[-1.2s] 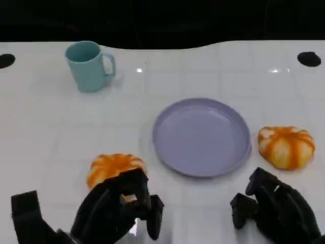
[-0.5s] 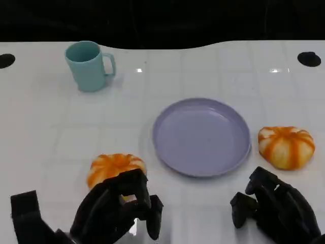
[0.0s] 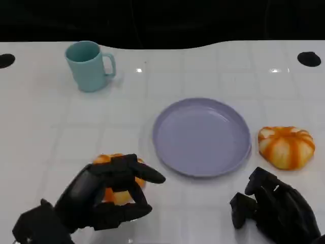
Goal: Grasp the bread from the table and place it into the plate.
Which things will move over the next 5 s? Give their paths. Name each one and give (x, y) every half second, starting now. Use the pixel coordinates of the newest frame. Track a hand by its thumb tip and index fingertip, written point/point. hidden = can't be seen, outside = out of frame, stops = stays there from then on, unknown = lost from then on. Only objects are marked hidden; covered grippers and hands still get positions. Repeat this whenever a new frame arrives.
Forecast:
orange-striped bread bun: (117, 179) (117, 179) (117, 179) (117, 179) (120, 176) (124, 166) (126, 164) (133, 160) (154, 142) (174, 124) (188, 118)
left black robot hand: (150, 208)/(164, 179) (131, 210)/(151, 162) (115, 212)/(139, 149) (110, 211)/(135, 156) (105, 200)/(131, 157) (112, 188)/(133, 149) (117, 184)/(132, 147) (123, 178)/(137, 140) (142, 160)/(156, 123) (160, 143)/(175, 106) (174, 134)/(190, 96)

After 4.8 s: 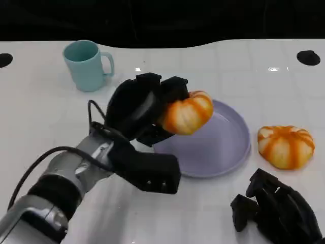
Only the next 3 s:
orange-striped bread bun: (186, 113) (191, 125) (197, 137) (202, 147) stops
left black robot hand: (172, 133)/(186, 95) (177, 137)/(195, 97) (183, 141)/(203, 98) (187, 145)/(208, 102) (183, 158)/(194, 122) (167, 204)/(166, 176) (165, 242)/(156, 213)

